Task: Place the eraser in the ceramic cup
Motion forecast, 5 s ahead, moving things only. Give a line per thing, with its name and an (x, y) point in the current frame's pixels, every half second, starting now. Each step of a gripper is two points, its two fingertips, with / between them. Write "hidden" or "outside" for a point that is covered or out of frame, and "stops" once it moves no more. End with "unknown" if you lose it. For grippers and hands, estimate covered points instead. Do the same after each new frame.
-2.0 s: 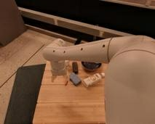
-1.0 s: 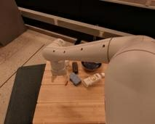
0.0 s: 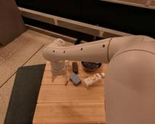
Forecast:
robot's right gripper: (54, 82)/(69, 81) (59, 70)/(73, 69) (61, 66)/(75, 64) (67, 66)/(80, 64) (69, 65)/(81, 65) (72, 67)/(84, 67) (72, 68)/(83, 66) (73, 67)/(84, 66) (73, 67)/(84, 65) (71, 67)/(82, 64) (70, 67)/(80, 63)

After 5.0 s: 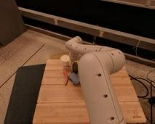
black eraser: (75, 68) (75, 68) (76, 68) (78, 67) (78, 62) (79, 55) (75, 50) (74, 49) (69, 46) (64, 46) (61, 51)
robot's right gripper: (70, 67)/(80, 63) (69, 67)/(78, 64) (71, 68)/(80, 66) (75, 66)/(78, 65) (78, 61)/(78, 61) (76, 52)/(77, 51) (73, 49)/(74, 49) (71, 47)/(72, 47) (67, 44)/(68, 44) (62, 44)/(63, 44) (59, 51)/(60, 50)

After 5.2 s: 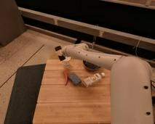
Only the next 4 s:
black eraser: (60, 53) (62, 51) (65, 48) (64, 50) (62, 51) (62, 51) (62, 52) (63, 53) (64, 53)
robot's right gripper: (58, 52)/(59, 51) (60, 48)/(60, 47) (63, 46)/(63, 46) (61, 48)/(62, 48) (60, 50)/(60, 49) (60, 50)/(61, 49) (60, 50)/(61, 50) (60, 52)/(63, 50) (58, 55)/(66, 49)

